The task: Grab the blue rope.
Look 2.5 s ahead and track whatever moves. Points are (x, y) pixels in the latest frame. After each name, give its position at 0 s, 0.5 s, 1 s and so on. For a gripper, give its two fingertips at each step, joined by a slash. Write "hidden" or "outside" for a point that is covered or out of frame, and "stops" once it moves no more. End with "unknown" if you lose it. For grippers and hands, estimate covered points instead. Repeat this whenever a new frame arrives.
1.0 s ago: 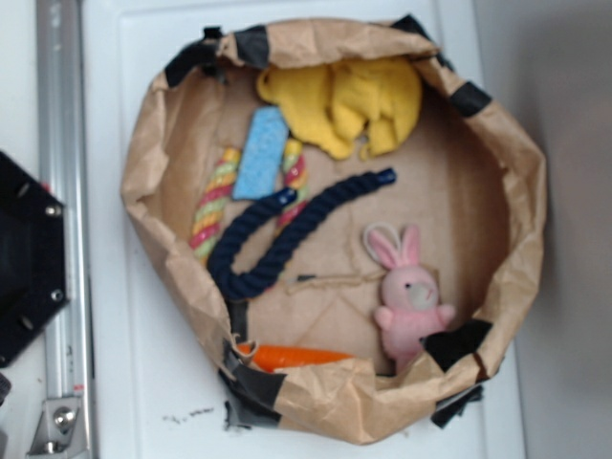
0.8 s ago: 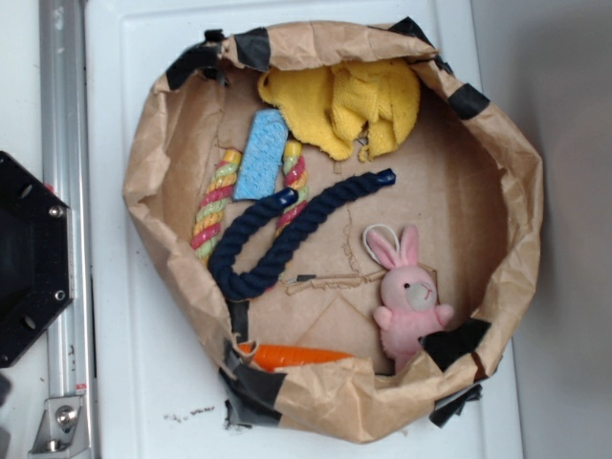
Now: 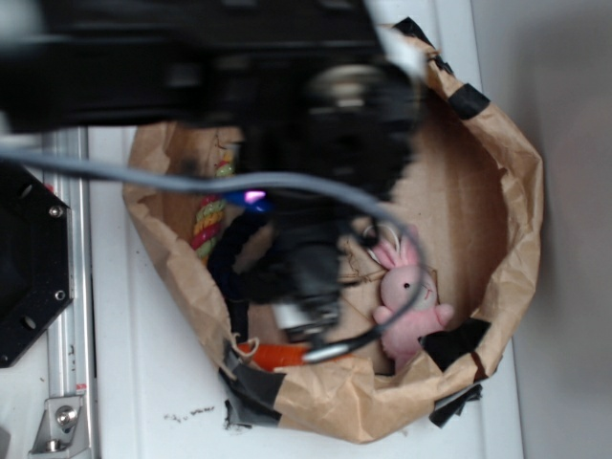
dark blue rope: (282, 239) (284, 240) (279, 236) (276, 234) (285, 228) (287, 216)
black robot gripper: (330, 158)/(263, 153) (371, 230)/(298, 237) (335, 253)/(258, 253) (315, 249)/(258, 249) (306, 253)/(277, 253) (306, 226)/(277, 226)

